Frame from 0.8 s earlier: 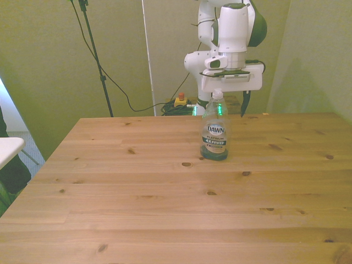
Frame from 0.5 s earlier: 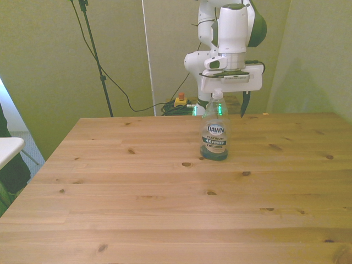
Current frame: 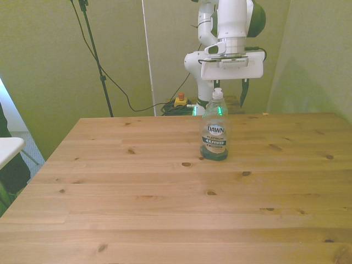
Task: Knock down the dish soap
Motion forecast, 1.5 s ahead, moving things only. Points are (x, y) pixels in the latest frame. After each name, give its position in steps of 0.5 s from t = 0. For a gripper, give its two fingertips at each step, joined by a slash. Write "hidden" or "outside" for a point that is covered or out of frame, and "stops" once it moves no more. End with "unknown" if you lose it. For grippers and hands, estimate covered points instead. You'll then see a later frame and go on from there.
clear Dawn dish soap bottle: (216, 130) (216, 130) (215, 132) (197, 167)
robot gripper: (218, 108)/(241, 108) (224, 108)/(236, 108) (222, 117)/(226, 117) (205, 135)/(207, 135)

